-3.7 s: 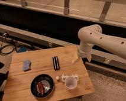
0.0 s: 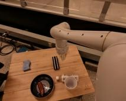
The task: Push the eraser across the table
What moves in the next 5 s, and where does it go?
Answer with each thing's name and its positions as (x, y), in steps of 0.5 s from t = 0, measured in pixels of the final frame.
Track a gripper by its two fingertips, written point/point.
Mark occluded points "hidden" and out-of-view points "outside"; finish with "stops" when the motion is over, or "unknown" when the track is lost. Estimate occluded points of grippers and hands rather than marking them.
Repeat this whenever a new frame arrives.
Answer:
robot's right gripper: (62, 60)/(64, 59) (61, 60)/(63, 59) (59, 60)/(61, 59) (63, 59)/(65, 59) (66, 58)/(68, 58) (67, 56)/(69, 56) (64, 58)/(66, 58) (63, 59)/(65, 58) (62, 60)/(64, 59) (61, 60)/(63, 59) (60, 61)/(62, 60)

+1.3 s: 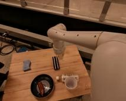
robot's right gripper: (60, 60)/(62, 59) (65, 59)/(68, 59) (67, 56)/(69, 56) (65, 58)/(67, 58) (63, 58)/(65, 58) (62, 59)/(64, 59) (61, 60)/(63, 59) (60, 60)/(62, 60) (59, 61)/(61, 60) (61, 61)/(62, 60) (60, 62)/(64, 61)

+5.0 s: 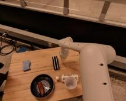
black and white striped eraser: (56, 63) (54, 64) (52, 64) (51, 64) (49, 65) (47, 65) (46, 66) (44, 66) (42, 67) (40, 67) (39, 67)
robot's right gripper: (60, 62)/(64, 61) (59, 61)/(61, 61) (57, 62)/(58, 61) (55, 62)/(56, 62) (55, 63)/(55, 62) (53, 63)/(54, 63) (51, 64)/(52, 64) (48, 65)/(49, 64) (45, 65)/(46, 65) (44, 65)/(45, 65) (43, 66)/(44, 65)

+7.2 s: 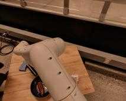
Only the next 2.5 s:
black and white striped eraser: (33, 70) (32, 70) (32, 70) (31, 70) (30, 72) (28, 73)
blue sponge: (24, 66) (23, 66) (23, 66) (23, 66) (22, 66) (21, 66)
robot's right gripper: (36, 67)/(37, 67) (35, 68)/(36, 67) (35, 67)/(36, 67) (35, 68)/(36, 67) (33, 68)/(33, 68) (30, 69)/(31, 69)

